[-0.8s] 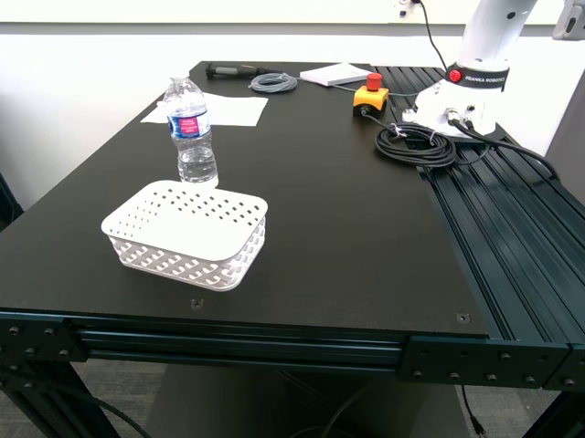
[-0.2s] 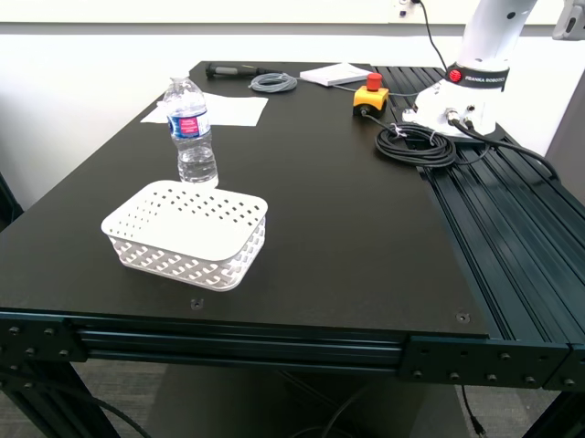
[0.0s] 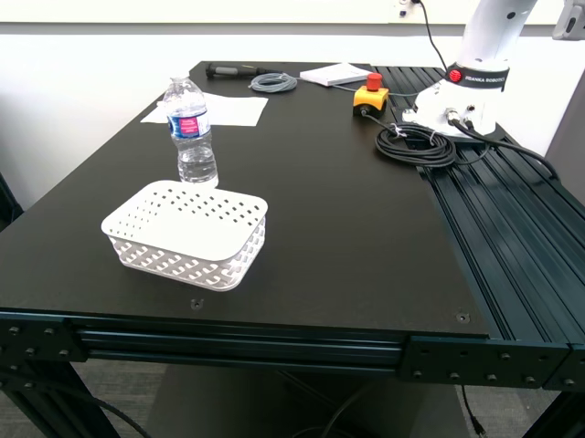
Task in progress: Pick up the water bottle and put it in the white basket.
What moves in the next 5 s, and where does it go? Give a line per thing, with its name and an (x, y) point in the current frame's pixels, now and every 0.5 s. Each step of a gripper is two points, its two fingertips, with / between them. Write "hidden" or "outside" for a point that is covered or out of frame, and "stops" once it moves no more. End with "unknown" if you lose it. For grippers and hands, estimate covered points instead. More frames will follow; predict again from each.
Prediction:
clear plastic water bottle: (190, 130) (190, 130) (190, 130) (190, 130) (190, 130) (196, 129) (200, 129) (201, 128) (199, 129) (182, 136) (165, 142)
black robot gripper: outside outside (125, 30)/(129, 30) (145, 38)/(165, 32) (157, 56)/(173, 54) (170, 77)/(185, 77) (175, 94)/(194, 97) (175, 86)/(197, 91) (186, 76)/(200, 78) (166, 75)/(183, 78) (146, 74)/(165, 78)

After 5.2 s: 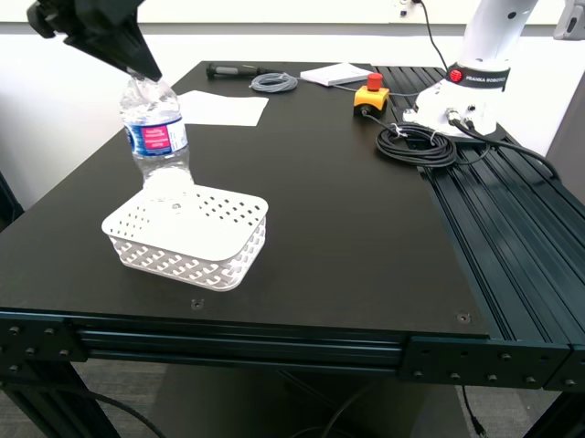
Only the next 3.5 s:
clear plastic water bottle: (158, 145) (172, 159) (180, 173) (184, 180) stops
black robot gripper: (138, 74)/(158, 78) (153, 90)/(173, 94) (159, 99)/(183, 103) (169, 45)/(188, 45) (165, 31)/(199, 31) (175, 30)/(187, 30) (166, 31)/(198, 31) (172, 31)/(190, 31)

